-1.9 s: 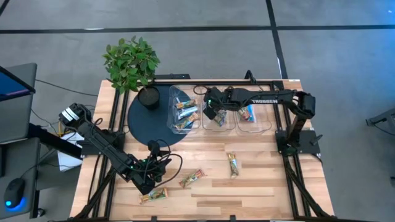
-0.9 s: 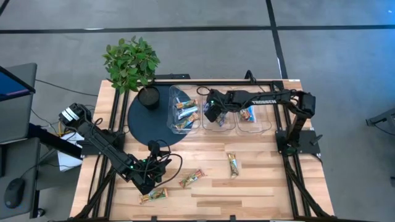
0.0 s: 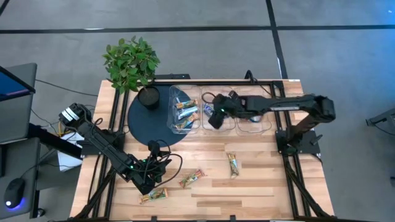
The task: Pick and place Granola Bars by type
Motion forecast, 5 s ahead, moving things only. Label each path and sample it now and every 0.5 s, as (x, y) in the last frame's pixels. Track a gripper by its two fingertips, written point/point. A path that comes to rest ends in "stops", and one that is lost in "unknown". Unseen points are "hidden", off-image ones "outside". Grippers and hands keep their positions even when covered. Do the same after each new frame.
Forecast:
robot's left gripper: (171, 152)/(172, 159) (171, 152)/(172, 159) (172, 158)/(172, 165) (166, 175)/(164, 182) (162, 189)/(160, 197) (161, 193)/(159, 200) (160, 192)/(158, 200) (155, 189)/(154, 200) (153, 189)/(153, 201) (153, 186)/(152, 198) (154, 185)/(153, 192)
robot's right gripper: (212, 111)/(217, 105) (212, 149)/(212, 141) (215, 166)/(216, 160) (223, 167)/(224, 162) (225, 169)/(227, 165) (225, 169)/(226, 164) (225, 169)/(226, 164) (224, 169)/(226, 164) (222, 167)/(224, 162) stops

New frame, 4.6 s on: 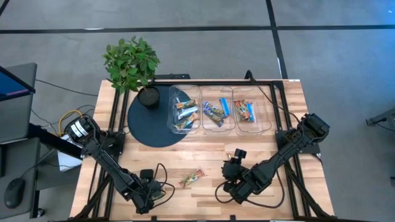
green and orange granola bar: (154, 196) (152, 195) hidden hidden hidden hidden (188, 112) hidden (187, 109) stops
robot's left gripper: (153, 185)/(152, 196) (155, 185)/(154, 191) (165, 178)/(164, 184) (174, 156)/(175, 160) (177, 115)/(178, 119) (186, 105)/(187, 110) (186, 102)/(188, 107) (183, 101)/(185, 108) (181, 116)/(182, 124) (175, 145)/(176, 153) (169, 148)/(171, 155)
robot's right gripper: (222, 167)/(223, 162) (222, 167)/(223, 162) (222, 167)/(223, 162) (222, 167)/(223, 162) (222, 167)/(223, 162) (222, 167)/(223, 162) (222, 167)/(223, 162) (222, 167)/(223, 162) (216, 172)/(216, 167) (205, 179)/(204, 174) (203, 177)/(201, 172)

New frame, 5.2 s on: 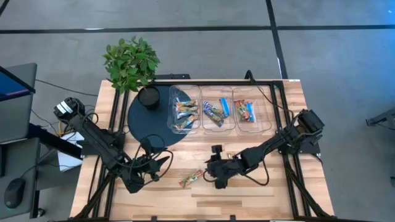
green and red granola bar: (192, 178) (192, 178) (192, 178) (192, 178) (192, 178) (193, 177) (197, 168) (204, 149) (229, 124) (243, 113) (246, 111)
robot's right gripper: (206, 169)/(205, 164) (196, 184)/(194, 179) (190, 186)/(186, 179) (192, 183)/(188, 175) (192, 179)/(190, 174) (191, 179)/(190, 175) (192, 170)/(191, 167) (203, 150)/(203, 147) (231, 128)/(233, 126) (240, 118)/(243, 116) (251, 111)/(254, 110)

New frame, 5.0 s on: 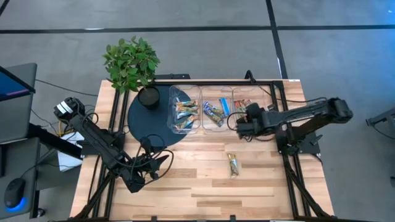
green and gold granola bar: (233, 165) (233, 165) (233, 165) (233, 165) (233, 165) (233, 165) (233, 165) (233, 165) (231, 166) (230, 167) (221, 174)
robot's left gripper: (167, 147)/(169, 155) (167, 146)/(169, 153) (167, 146)/(169, 153) (167, 146)/(169, 153) (172, 151)/(173, 159) (198, 168)/(196, 175) (223, 164)/(220, 170) (234, 165)/(230, 171) (236, 166)/(232, 171) (230, 162)/(226, 168) (218, 172)/(213, 177)
robot's right gripper: (251, 111)/(254, 110) (252, 107)/(255, 106) (252, 106)/(255, 105) (248, 105)/(256, 102) (238, 117)/(244, 112) (237, 141)/(241, 134) (246, 153)/(249, 147) (252, 161)/(254, 156) stops

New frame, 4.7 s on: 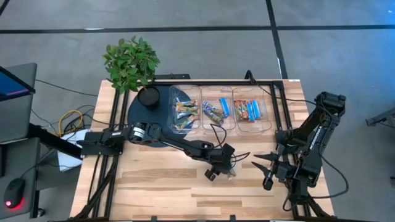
green and gold granola bar: (229, 167) (221, 174) hidden hidden hidden hidden hidden (215, 175) stops
robot's left gripper: (227, 166)/(223, 172) (214, 173)/(209, 178) (212, 174)/(207, 180) (214, 175)/(208, 180) (218, 174)/(213, 179) (218, 175)/(211, 181) (219, 175)/(211, 182) (217, 173)/(210, 180) (215, 171)/(208, 179) (212, 173)/(209, 177) (212, 172)/(208, 176)
robot's right gripper: (252, 161)/(253, 156) (251, 161)/(253, 156) (250, 159)/(252, 154) (250, 159)/(252, 154) (250, 159)/(252, 154) (250, 159)/(252, 154) (250, 159)/(252, 154) (247, 156)/(249, 151) stops

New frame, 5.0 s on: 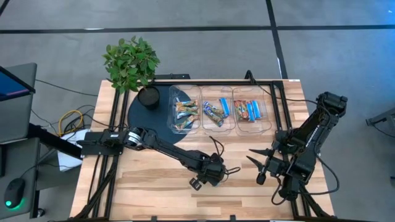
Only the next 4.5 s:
green and gold granola bar: (213, 173) (209, 166) (204, 158) (197, 148) (188, 125) (182, 105) (183, 112) (184, 113) stops
robot's left gripper: (212, 172)/(208, 176) (213, 165)/(209, 169) (208, 157)/(205, 160) (194, 144)/(191, 148) (189, 123)/(190, 128) (175, 97)/(178, 102) (178, 93)/(181, 97) (181, 99)/(185, 103) (183, 98)/(186, 103) (184, 99)/(188, 106)
robot's right gripper: (247, 155)/(249, 151) (247, 155)/(249, 151) (247, 155)/(249, 151) (247, 155)/(249, 151) (247, 155)/(249, 151) (247, 155)/(249, 151) (243, 152)/(245, 148) (241, 150)/(244, 145) stops

